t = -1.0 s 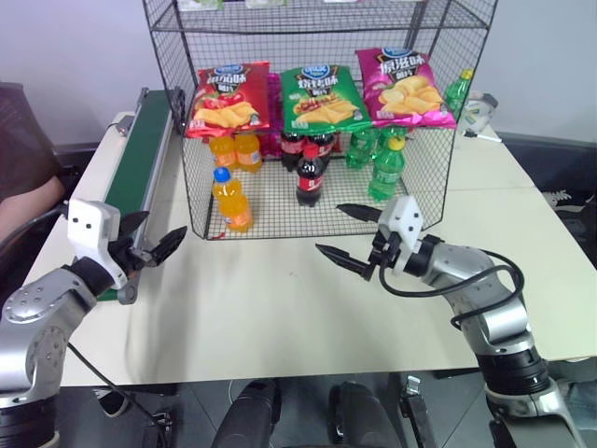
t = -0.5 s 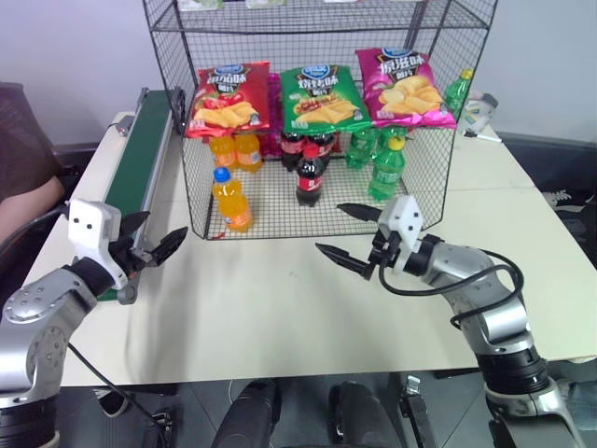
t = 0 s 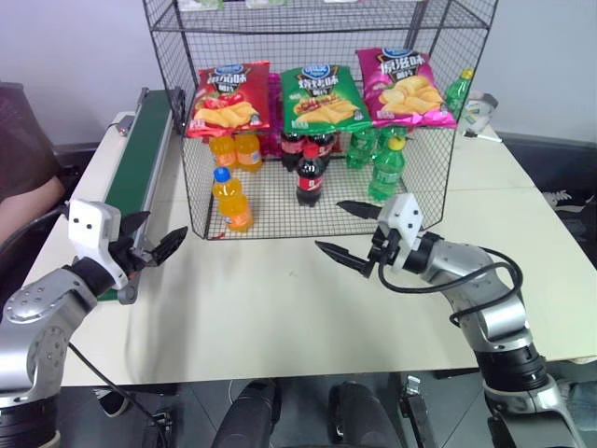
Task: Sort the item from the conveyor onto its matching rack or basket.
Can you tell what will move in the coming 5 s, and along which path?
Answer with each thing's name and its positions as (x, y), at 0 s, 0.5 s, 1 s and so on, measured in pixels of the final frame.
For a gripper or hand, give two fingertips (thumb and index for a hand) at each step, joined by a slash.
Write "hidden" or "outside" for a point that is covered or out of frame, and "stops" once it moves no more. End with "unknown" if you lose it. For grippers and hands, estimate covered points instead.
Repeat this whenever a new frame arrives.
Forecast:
orange soda bottle with blue cap: (232, 201) (232, 201) (214, 187) (191, 170) (154, 115) (135, 77) (133, 91) (126, 105) (117, 124) (106, 147) (93, 173)
left gripper: (150, 212)/(188, 227) (150, 211)/(188, 226) (143, 210)/(181, 222) (133, 208)/(173, 217) (103, 208)/(152, 214) (65, 208)/(125, 210) (57, 216)/(119, 214) (47, 211)/(110, 208) (44, 214)/(108, 210) (43, 215)/(108, 211) (36, 217)/(100, 211)
right gripper: (314, 241)/(337, 203) (314, 241)/(337, 203) (313, 239)/(335, 202) (312, 239)/(333, 202) (310, 240)/(332, 202) (309, 241)/(330, 203) (307, 240)/(328, 203) (307, 236)/(328, 199) stops
human hand: outside outside (81, 178)/(104, 168) (159, 139)/(182, 132) (124, 82)/(145, 78) (112, 49)/(129, 48) (105, 64)/(132, 61) (3, 215)/(12, 216) outside outside outside

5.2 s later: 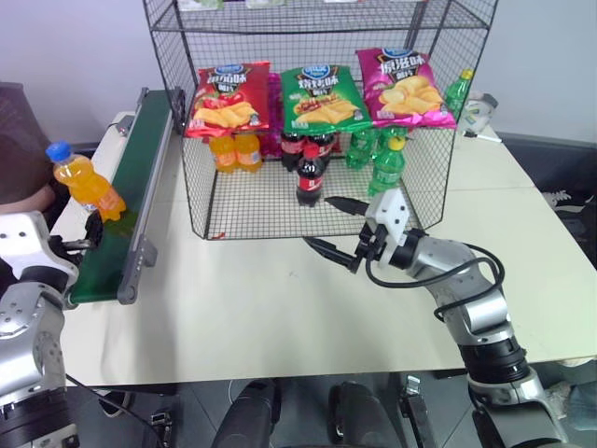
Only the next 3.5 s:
orange soda bottle with blue cap: (88, 184) (74, 215) (91, 220) (202, 194) (226, 194) (239, 193) stops
left gripper: (33, 217)/(97, 211) (34, 215)/(92, 209) (70, 203)/(107, 199) (189, 176)/(222, 180) (213, 179)/(241, 181) (214, 180)/(250, 181) (186, 186)/(224, 194) (159, 191)/(198, 206)
right gripper: (302, 237)/(324, 199) (301, 236)/(324, 199) (301, 236)/(324, 198) (301, 234)/(323, 196) (302, 234)/(325, 197) (304, 235)/(327, 198) (309, 236)/(332, 198) (313, 237)/(336, 199)

